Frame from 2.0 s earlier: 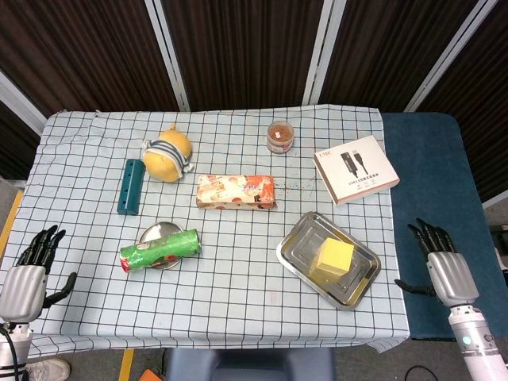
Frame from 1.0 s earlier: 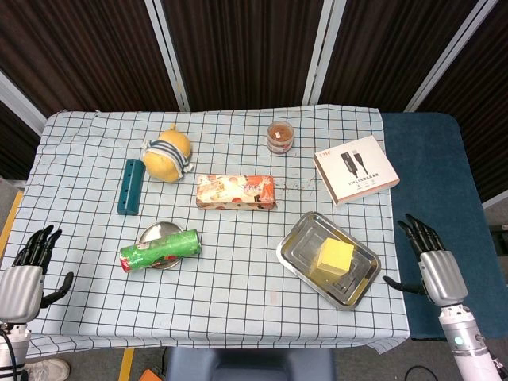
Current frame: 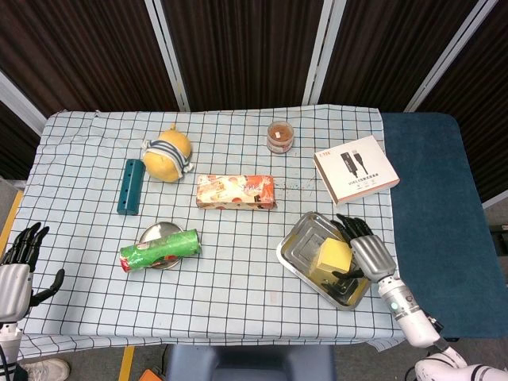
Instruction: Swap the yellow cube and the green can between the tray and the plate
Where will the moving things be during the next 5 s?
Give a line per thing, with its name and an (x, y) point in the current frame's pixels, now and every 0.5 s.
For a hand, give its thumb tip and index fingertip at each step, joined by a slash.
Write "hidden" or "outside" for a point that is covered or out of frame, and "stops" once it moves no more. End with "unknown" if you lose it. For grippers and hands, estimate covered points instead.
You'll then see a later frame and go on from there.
yellow cube: (334, 259) (333, 259) (334, 256) (308, 245) (271, 233) (248, 228) (235, 234) (241, 234) stops
left robot hand: (63, 270)/(48, 227) (60, 269)/(45, 226) (60, 268)/(44, 225) (60, 268)/(44, 226) (55, 268)/(39, 225) (52, 267)/(36, 225) (53, 267)/(37, 225) (59, 271)/(45, 229) (103, 279)/(100, 234) (144, 273)/(148, 229) (164, 275)/(171, 233)
right robot hand: (333, 273)/(331, 221) (323, 272)/(320, 222) (321, 268)/(324, 239) (296, 260)/(296, 228) (259, 249)/(256, 217) (243, 244)/(235, 207) (260, 251)/(247, 200) (344, 258)/(341, 202) (404, 264)/(428, 207) (415, 268)/(444, 211) (410, 271)/(436, 213)

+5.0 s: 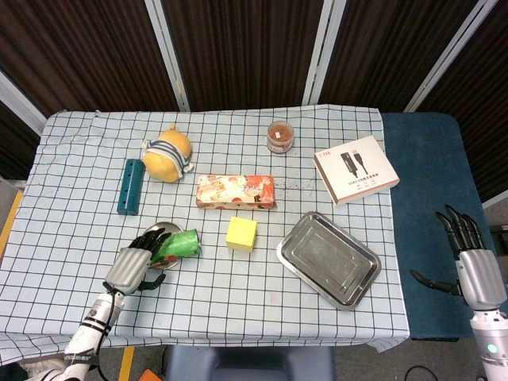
green can: (160, 250) (161, 247) (166, 248) (207, 291) (236, 294) (253, 292) (251, 286) (249, 283) stops
left robot hand: (164, 275)/(171, 233) (169, 270)/(175, 229) (172, 262)/(175, 231) (206, 305)/(220, 276) (232, 307)/(252, 282) (250, 305)/(271, 282) (247, 298)/(272, 274) (237, 281)/(261, 252) (243, 271)/(270, 242) (254, 262)/(282, 235) (253, 252)/(278, 225)
right robot hand: (410, 271)/(436, 213) (409, 272)/(433, 214) (409, 274)/(432, 214) (410, 275)/(435, 216) (411, 275)/(437, 216) (413, 276)/(437, 216) (413, 277)/(437, 217) (411, 278)/(435, 218) (407, 281)/(427, 221) (402, 285)/(419, 224) (400, 287)/(416, 225)

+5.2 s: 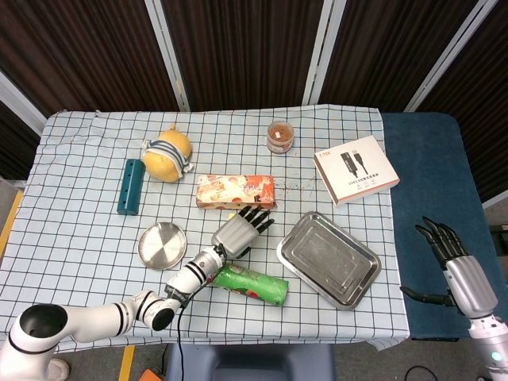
yellow cube: (240, 232) (238, 232) (228, 228) (190, 230) (162, 238) (156, 242) stops
left robot hand: (250, 248)/(274, 221) (244, 248)/(267, 219) (234, 241)/(256, 213) (199, 239)/(218, 211) (171, 247)/(187, 218) (163, 254)/(180, 221) (149, 251)/(165, 213) (114, 260)/(122, 218) (82, 275)/(84, 232) (76, 280)/(77, 237) (71, 280)/(70, 236)
right robot hand: (400, 287)/(415, 225) (399, 288)/(413, 226) (399, 289)/(412, 227) (397, 289)/(411, 228) (396, 290)/(409, 229) (396, 290)/(408, 229) (395, 290)/(407, 229) (391, 291)/(401, 230) (357, 293)/(356, 234) (296, 298)/(279, 240) (258, 305)/(240, 252)

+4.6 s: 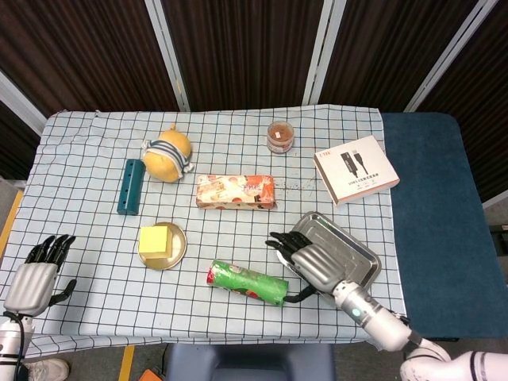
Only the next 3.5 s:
green can: (248, 283) (248, 283) (246, 282) (255, 268) (298, 246) (325, 253) (329, 254) (329, 253)
left robot hand: (75, 280)/(75, 237) (70, 279)/(68, 236) (61, 279)/(57, 235) (63, 279)/(60, 237) (66, 281)/(63, 237) (68, 282)/(66, 239) stops
right robot hand: (284, 298)/(266, 242) (251, 306)/(233, 255) (245, 298)/(236, 260) (252, 283)/(248, 249) (296, 261)/(296, 226) (330, 269)/(323, 235) (342, 276)/(331, 225) (375, 267)/(386, 212)

